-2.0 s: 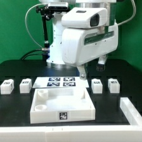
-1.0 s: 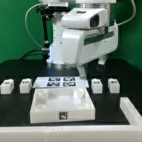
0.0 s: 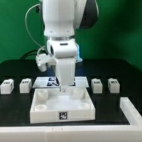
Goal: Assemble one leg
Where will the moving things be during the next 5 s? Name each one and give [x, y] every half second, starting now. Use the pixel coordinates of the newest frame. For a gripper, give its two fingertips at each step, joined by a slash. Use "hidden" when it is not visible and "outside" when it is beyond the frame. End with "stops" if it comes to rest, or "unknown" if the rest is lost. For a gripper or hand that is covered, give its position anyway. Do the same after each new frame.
white square tabletop: [62, 105] [62, 105] [63, 107] [73, 109] [93, 114] [97, 114] stops
gripper: [63, 91]/[58, 83] [62, 97]/[61, 89] [62, 93]/[61, 92] [68, 96]/[68, 95] [92, 101]/[92, 100] [94, 101]/[93, 100] [94, 106]/[92, 96] [94, 107]/[92, 95] [96, 88]/[102, 80] [109, 79]/[125, 75] [108, 79]/[128, 76]

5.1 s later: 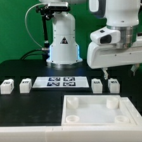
white table leg with tags: [114, 86] [114, 86] [114, 86] [114, 86] [115, 85] [116, 83] [114, 75] [115, 75] [118, 69] [120, 71] [122, 73]
gripper: [110, 79]/[129, 76] [109, 79]/[129, 77] [109, 81]/[129, 78] [108, 84]/[127, 84] [111, 85]/[124, 85] [114, 84]/[122, 84] [110, 68]/[119, 67] [107, 73]/[116, 71] [112, 63]/[124, 61] [112, 62]/[125, 60] [113, 64]/[126, 63]

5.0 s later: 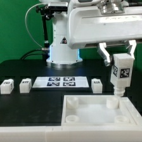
white table leg with tags: [122, 73] [124, 87] [126, 99] [126, 100] [126, 102] [126, 104] [126, 104] [126, 104] [126, 105] [124, 104] [125, 103]
gripper: [113, 64]/[126, 63] [116, 79]/[129, 77] [117, 89]/[130, 87] [118, 95]/[130, 93] [111, 96]/[136, 92] [110, 96]/[137, 92] [115, 91]/outside [111, 96]/[137, 90] [117, 95]/[133, 92] [119, 93]/[132, 94] [126, 92]/[135, 96]

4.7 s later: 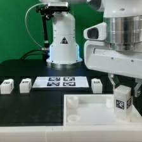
white table leg with tags: [123, 103] [126, 104] [128, 104] [128, 104] [127, 104] [126, 104] [125, 105] [125, 105] stops
gripper: [121, 92]/[133, 95] [129, 92]/[137, 96] [119, 89]/[141, 97] [116, 92]/outside [121, 93]/[137, 94] [124, 93]/[135, 96] [128, 93]/[138, 99] [115, 92]/outside [111, 103]/[140, 97] [117, 101]/[131, 100] [117, 100]/[125, 104]

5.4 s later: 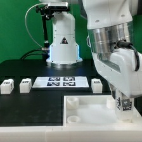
gripper: [118, 99]/[124, 104] [116, 100]/[141, 104] [107, 102]/[138, 101] [116, 101]/[129, 102] [121, 99]/[126, 105] [118, 100]/[129, 107] [111, 102]/[139, 106] [112, 102]/[137, 102] [118, 100]/[130, 104] [123, 100]/[126, 105] [119, 101]/[141, 109]

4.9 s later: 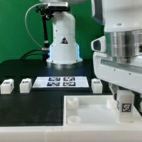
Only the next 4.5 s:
white square tabletop: [98, 114] [98, 114] [98, 114] [98, 114] [98, 112] [98, 114] [98, 114] [98, 114] [98, 113] [97, 110]
gripper: [120, 101]/[139, 109] [113, 103]/outside [116, 103]/[140, 105] [123, 101]/[132, 106] [126, 102]/[127, 108] [122, 102]/[141, 110] [110, 103]/[140, 105] [120, 103]/[133, 105] [125, 103]/[129, 108] [124, 102]/[122, 108]

